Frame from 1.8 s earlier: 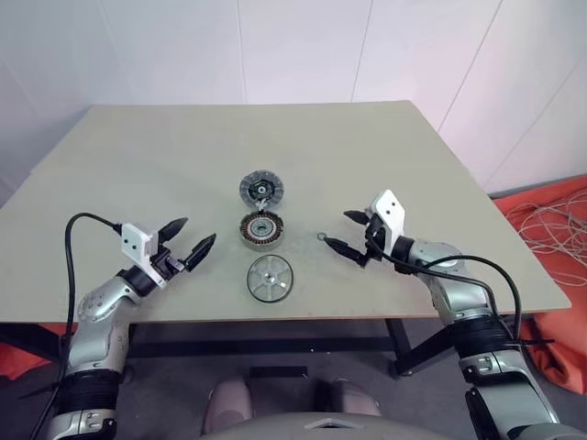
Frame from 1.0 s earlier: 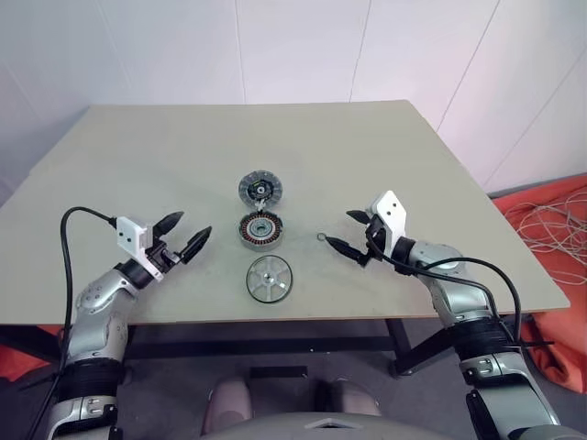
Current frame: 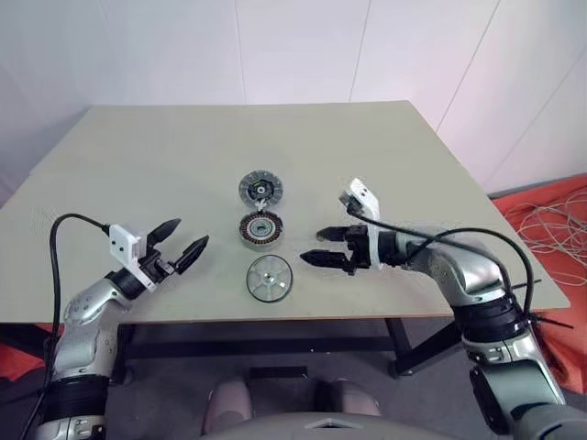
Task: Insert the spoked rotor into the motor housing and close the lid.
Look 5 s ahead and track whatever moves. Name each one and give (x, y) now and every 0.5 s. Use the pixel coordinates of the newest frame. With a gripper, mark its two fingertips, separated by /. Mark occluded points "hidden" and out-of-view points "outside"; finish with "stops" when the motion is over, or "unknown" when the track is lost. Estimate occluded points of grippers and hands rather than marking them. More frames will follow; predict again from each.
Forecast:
spoked metal rotor: (270, 279) (272, 278) (270, 277) (291, 260) (329, 232) (357, 218) (367, 228) (367, 231) (367, 230) (361, 227) (353, 225)
left gripper: (181, 219)/(209, 236) (182, 221)/(211, 238) (186, 218)/(214, 235) (189, 215)/(216, 232) (189, 212)/(217, 230) (190, 210)/(217, 228) (190, 209)/(218, 228) (191, 207)/(218, 225) (191, 211)/(219, 229) (190, 221)/(218, 239) (188, 228)/(217, 245)
right gripper: (316, 234)/(300, 256) (288, 279)/(284, 282) (283, 273)/(284, 276) (303, 257)/(307, 260) (341, 232)/(344, 237) (368, 220)/(371, 225) (374, 223)/(384, 238) (394, 219)/(402, 230) (348, 208)/(346, 231) (297, 214)/(299, 250) (282, 223)/(289, 262)

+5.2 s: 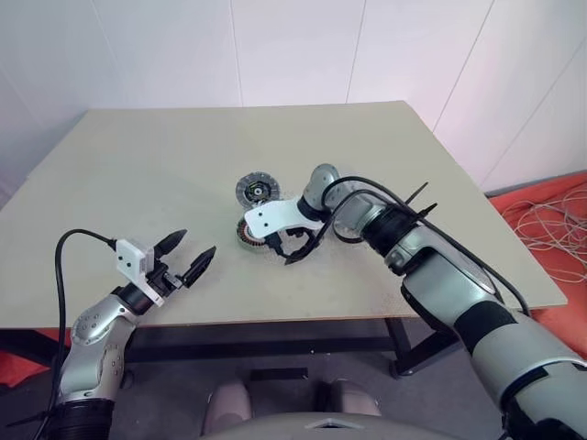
motor housing with copper coils: (259, 233) (259, 233) (261, 228) (266, 237) (269, 249) (265, 252) (266, 254) stops
round gray motor lid: (258, 191) (261, 190) (279, 191) (278, 197) (276, 208) (269, 211) stops
left gripper: (187, 230)/(216, 247) (188, 225)/(218, 242) (190, 220)/(219, 239) (192, 219)/(221, 237) (193, 218)/(222, 235) (193, 217)/(223, 235) (195, 217)/(224, 234) (187, 218)/(216, 236) (186, 210)/(216, 228) (185, 218)/(215, 235) (185, 220)/(215, 238)
right gripper: (276, 223)/(284, 264) (265, 219)/(274, 258) (258, 217)/(269, 251) (260, 224)/(277, 259) (261, 232)/(282, 267) (258, 233)/(286, 269) (280, 219)/(298, 263) (329, 214)/(322, 245) (353, 205)/(332, 222) (332, 222)/(309, 239) (326, 228)/(302, 244)

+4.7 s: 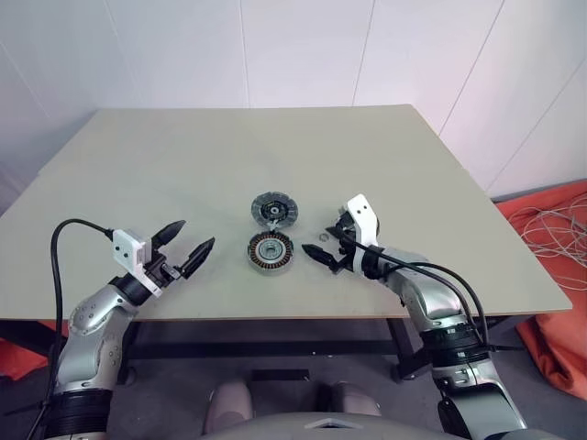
small metal washer: (323, 237) (322, 237) (321, 237) (320, 237) (319, 237) (318, 237) (311, 235) (278, 241) (269, 245) (266, 248) (266, 250)
right gripper: (326, 229)/(302, 245) (327, 227)/(303, 243) (327, 226)/(303, 243) (325, 229)/(301, 246) (323, 231)/(300, 249) (321, 234)/(313, 241) (313, 232)/(307, 237) (280, 238)/(275, 243) (270, 242)/(265, 247) (268, 245)/(262, 250) (268, 243)/(261, 252)

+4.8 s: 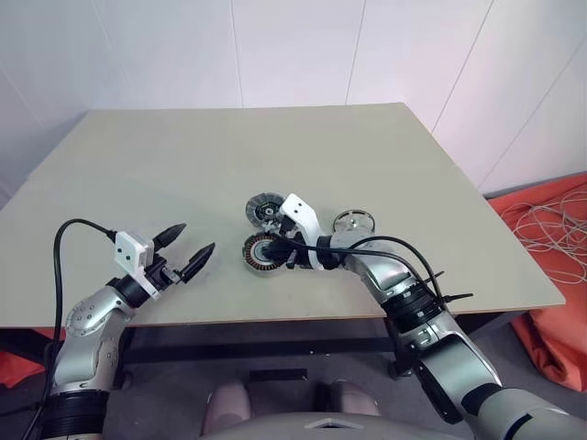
left gripper: (186, 224)/(216, 243) (187, 223)/(216, 242) (187, 222)/(216, 241) (188, 219)/(216, 238) (188, 219)/(216, 238) (188, 219)/(216, 238) (188, 219)/(216, 238) (192, 220)/(220, 240) (195, 221)/(223, 241) stops
right gripper: (267, 247)/(261, 251) (269, 239)/(259, 253) (272, 231)/(257, 255) (270, 223)/(252, 252) (266, 236)/(261, 241) (269, 244)/(265, 249) (273, 229)/(269, 233) (329, 217)/(327, 220) (367, 216)/(373, 223) (361, 220)/(370, 239) (362, 226)/(366, 232)

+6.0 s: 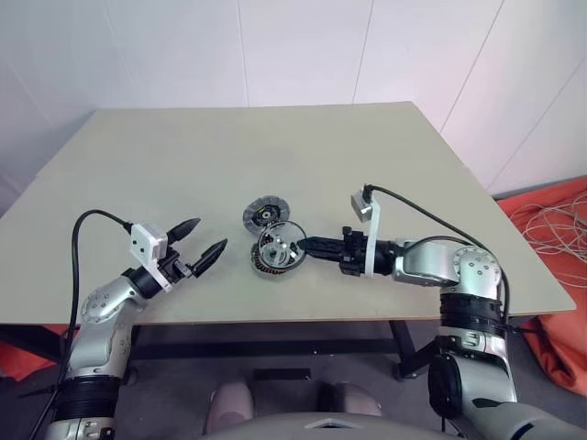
spoked metal rotor: (283, 246) (271, 241) (266, 244) (271, 245) (271, 247) (273, 250) stops
right gripper: (297, 242)/(302, 247) (280, 239)/(286, 244) (272, 241)/(279, 246) (278, 240)/(284, 246) (282, 244)/(287, 248) (285, 243)/(291, 250) (283, 227)/(298, 253) (316, 237)/(318, 240) (316, 233)/(309, 242) (276, 232)/(272, 237) (283, 244)/(282, 256)

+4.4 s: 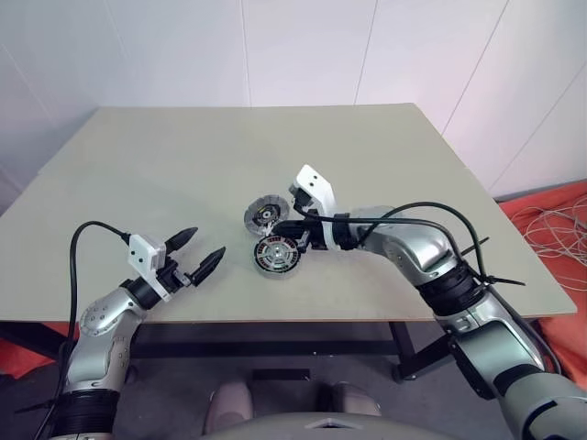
spoked metal rotor: (277, 254) (274, 254) (274, 254) (274, 254) (269, 254) (267, 254) (261, 254) (252, 255) (252, 246) (264, 241) (276, 236)
motor housing with copper coils: (277, 257) (274, 257) (274, 257) (274, 257) (269, 257) (267, 258) (261, 258) (251, 258) (252, 249) (264, 244) (276, 238)
round gray motor lid: (267, 214) (264, 215) (264, 215) (265, 214) (259, 216) (255, 216) (256, 216) (262, 216) (276, 213) (285, 211) (294, 208)
right gripper: (275, 226)/(271, 231) (280, 246)/(278, 255) (296, 235)/(300, 261) (282, 229)/(311, 265) (284, 240)/(319, 265) (283, 247)/(319, 266) (276, 250)/(304, 268) (258, 244)/(279, 272) (252, 234)/(265, 267) (261, 229)/(275, 262) (271, 224)/(286, 256)

